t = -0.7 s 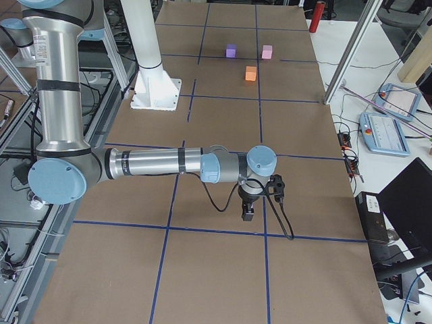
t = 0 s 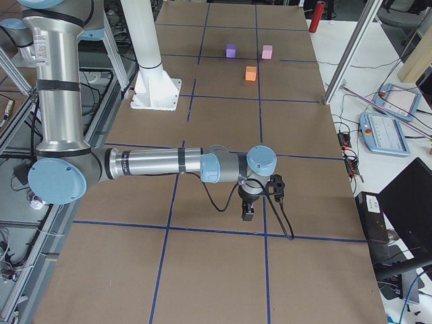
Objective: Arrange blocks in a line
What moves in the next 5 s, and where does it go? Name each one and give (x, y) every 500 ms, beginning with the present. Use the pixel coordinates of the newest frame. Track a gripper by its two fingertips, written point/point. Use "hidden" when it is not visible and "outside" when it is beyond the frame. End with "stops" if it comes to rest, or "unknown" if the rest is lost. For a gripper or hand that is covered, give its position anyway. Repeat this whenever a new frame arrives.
orange block: (251, 74) (251, 74) (251, 74) (251, 74) (251, 74) (251, 74) (251, 74) (252, 67) (253, 56) (252, 52) (251, 51)
right gripper: outside outside outside (261, 41)/(263, 36) (257, 59)/(258, 53) (253, 74)/(254, 67) (251, 76)/(252, 70) (251, 70)/(251, 65) (252, 59)/(253, 53) (253, 50)/(255, 45) (255, 44)/(256, 39)

